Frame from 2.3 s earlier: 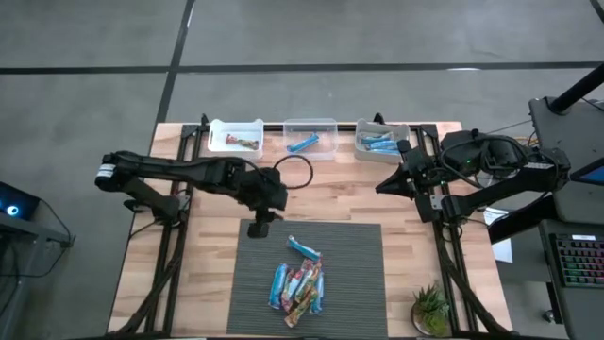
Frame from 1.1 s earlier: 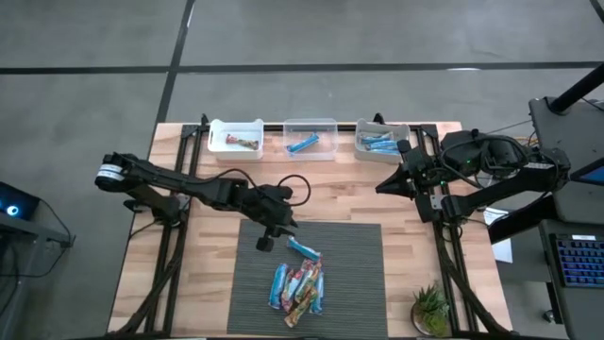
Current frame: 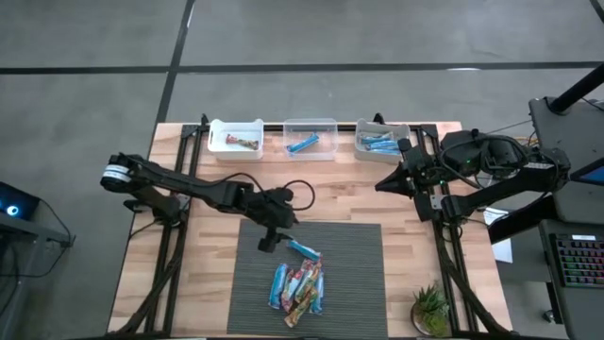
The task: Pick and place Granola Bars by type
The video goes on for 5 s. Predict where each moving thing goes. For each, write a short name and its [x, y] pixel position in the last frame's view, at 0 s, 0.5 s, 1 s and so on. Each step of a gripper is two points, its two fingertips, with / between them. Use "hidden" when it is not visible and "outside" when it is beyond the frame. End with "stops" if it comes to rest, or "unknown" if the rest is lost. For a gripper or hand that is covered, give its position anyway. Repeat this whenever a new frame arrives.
robot's left gripper: [298, 225]/[293, 239] [299, 236]/[293, 249] [299, 238]/[292, 251] [298, 240]/[291, 252] [301, 240]/[295, 252] [303, 240]/[298, 252] [302, 243]/[295, 255] [296, 241]/[290, 250] [296, 241]/[292, 249] stops

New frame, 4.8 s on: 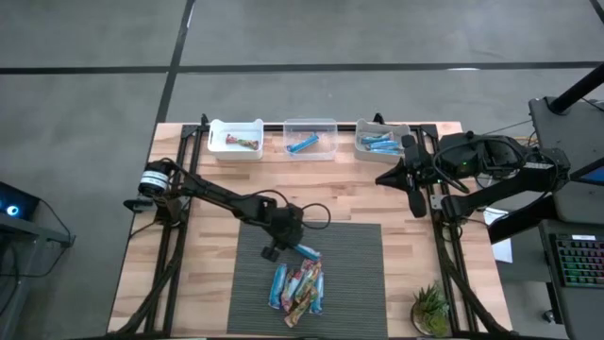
blue granola bar: [303, 249] [308, 247] [303, 233] [297, 198] [283, 174] [267, 154] [251, 133] [244, 130] [243, 129] [243, 131] [243, 134]
robot's left gripper: [296, 243]/[294, 247] [299, 240]/[297, 244] [292, 224]/[290, 228] [285, 195]/[284, 199] [262, 161]/[262, 165] [236, 138]/[237, 142] [233, 130]/[234, 134] [231, 126]/[232, 129] [232, 126]/[232, 130] [232, 128]/[233, 131] [232, 131]/[232, 135]

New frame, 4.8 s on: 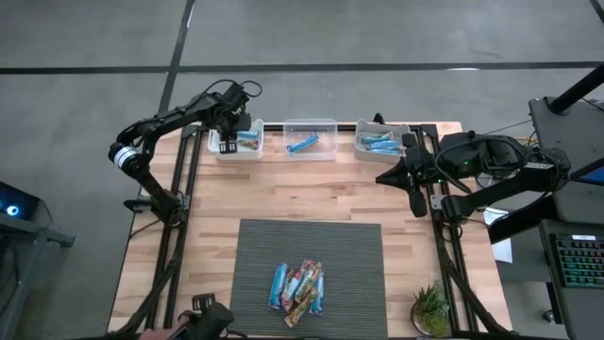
robot's left gripper: [232, 132]/[232, 135] [232, 128]/[233, 136] [229, 126]/[229, 135] [239, 139]/[239, 139] [260, 159]/[260, 159] [275, 184]/[275, 184] [274, 217]/[274, 217] [267, 240]/[267, 240] [266, 242]/[266, 242] [266, 238]/[266, 238] [256, 216]/[256, 216]
robot's right gripper: [376, 181]/[376, 181] [376, 181]/[376, 181] [376, 181]/[376, 181] [376, 181]/[376, 181] [376, 181]/[376, 181] [376, 181]/[376, 181] [376, 181]/[376, 181] [371, 185]/[371, 185] [367, 188]/[367, 188] [365, 188]/[365, 188] [356, 190]/[356, 190]

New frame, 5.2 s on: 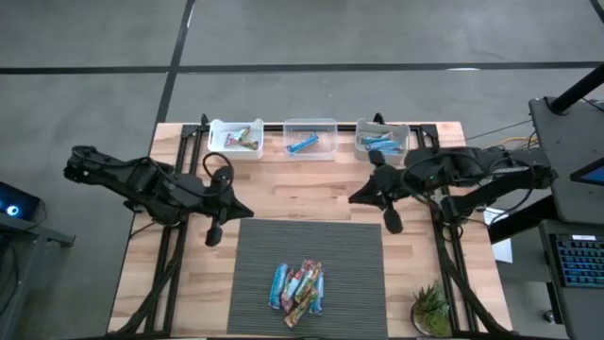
robot's right gripper: [349, 201]/[349, 201] [337, 235]/[337, 235] [329, 251]/[329, 251] [325, 251]/[325, 250] [316, 262]/[313, 252] [318, 268]/[310, 250] [314, 273]/[305, 257] [317, 283]/[307, 267] [319, 286]/[310, 271] stops

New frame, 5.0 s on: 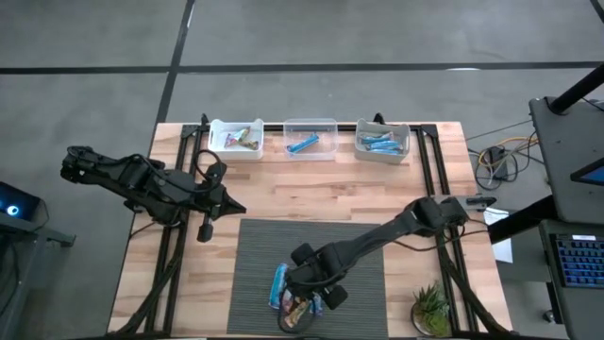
brown granola bar: [308, 281] [307, 282] [307, 282] [307, 282] [306, 282] [306, 281] [303, 271] [321, 216] [342, 168] [360, 129] [371, 121]
robot's right gripper: [317, 287]/[308, 274] [316, 281]/[308, 268] [316, 280]/[308, 268] [316, 281]/[309, 272] [316, 281]/[312, 275] [314, 278]/[313, 277] [318, 264]/[317, 262] [327, 219]/[327, 217] [347, 169]/[347, 167] [364, 129]/[364, 127] [379, 123]/[379, 122]

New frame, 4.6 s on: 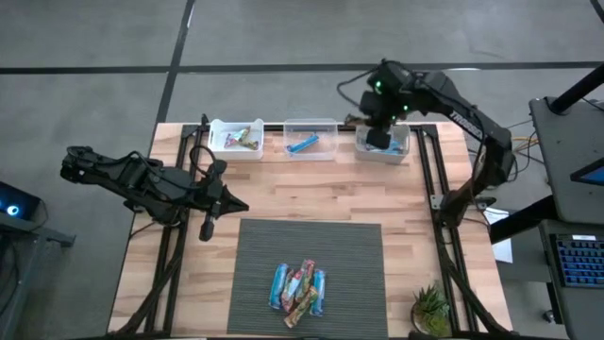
brown granola bar: [364, 121] [372, 120] [380, 120] [383, 121] [384, 124] [384, 128] [383, 131] [382, 131] [382, 132] [380, 138] [378, 140]
robot's right gripper: [367, 125]/[368, 123] [380, 124]/[380, 122] [385, 126]/[386, 125] [389, 126]/[390, 125] [389, 130]/[390, 129] [387, 135]/[388, 134] [387, 139]/[388, 138] [387, 139]/[387, 138] [387, 139]/[387, 138] [388, 145]/[390, 142] [387, 146]/[391, 140]

